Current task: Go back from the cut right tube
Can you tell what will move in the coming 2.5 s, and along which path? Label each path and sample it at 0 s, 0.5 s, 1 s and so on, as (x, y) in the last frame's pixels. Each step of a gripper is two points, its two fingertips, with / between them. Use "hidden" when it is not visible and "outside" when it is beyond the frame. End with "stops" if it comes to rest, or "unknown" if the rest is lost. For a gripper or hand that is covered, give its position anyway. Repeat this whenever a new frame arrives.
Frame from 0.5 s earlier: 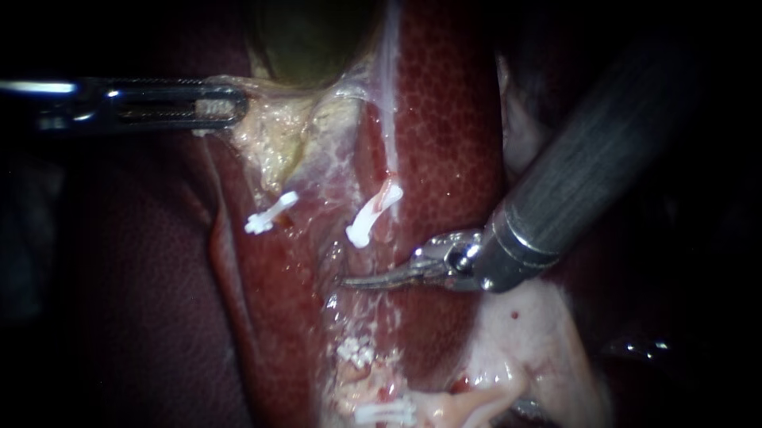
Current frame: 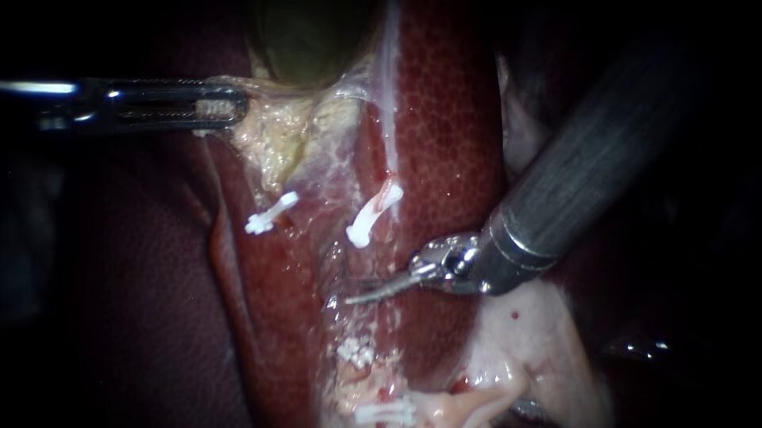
cut tube with white clip: (275, 166) (275, 166) (275, 166) (283, 172) (330, 194) (346, 199)
left gripper: (248, 105)/(244, 114) (248, 105)/(244, 114) (248, 105)/(244, 114) (258, 111)/(255, 120) (314, 156)/(309, 164) (335, 176)/(330, 184)
right gripper: (345, 301)/(341, 287) (360, 314)/(349, 272) (433, 313)/(420, 259) (461, 279)/(451, 218) stops

